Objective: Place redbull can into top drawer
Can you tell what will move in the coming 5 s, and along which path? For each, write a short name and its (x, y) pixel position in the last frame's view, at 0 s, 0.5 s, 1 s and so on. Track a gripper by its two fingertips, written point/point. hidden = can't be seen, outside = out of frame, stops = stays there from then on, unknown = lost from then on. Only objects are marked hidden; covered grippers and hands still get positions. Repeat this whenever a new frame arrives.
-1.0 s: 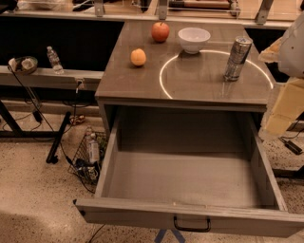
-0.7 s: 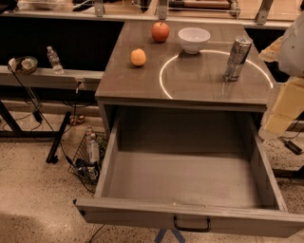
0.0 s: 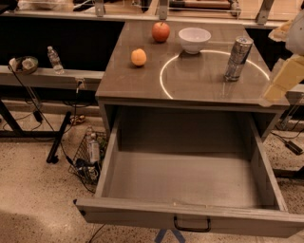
silver Red Bull can: (237, 59) (237, 59) (237, 59) (237, 59) (236, 58) (234, 56) (232, 54) (249, 51) (266, 54) (275, 70) (275, 84)
robot gripper: (263, 103)/(270, 36) (260, 85)/(276, 25) (251, 72)/(275, 25) (237, 69)/(263, 32) (230, 64)/(252, 36) (225, 58)/(242, 39) (221, 52)/(232, 41) (236, 49)/(249, 36) (252, 52)/(265, 37) (261, 69)/(274, 54) (262, 84)/(274, 67)

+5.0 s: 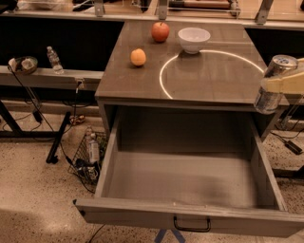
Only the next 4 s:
silver Red Bull can: (275, 84) (266, 109) (256, 140) (233, 153) (225, 155) (222, 159) (221, 167) stops
robot gripper: (262, 84)/(274, 67) (255, 110)/(263, 94) (245, 141)/(249, 128) (224, 154)/(228, 141) (215, 157)/(220, 144) (211, 161)/(218, 145) (207, 170)/(218, 145) (213, 180)/(232, 141) (240, 168)/(265, 125)

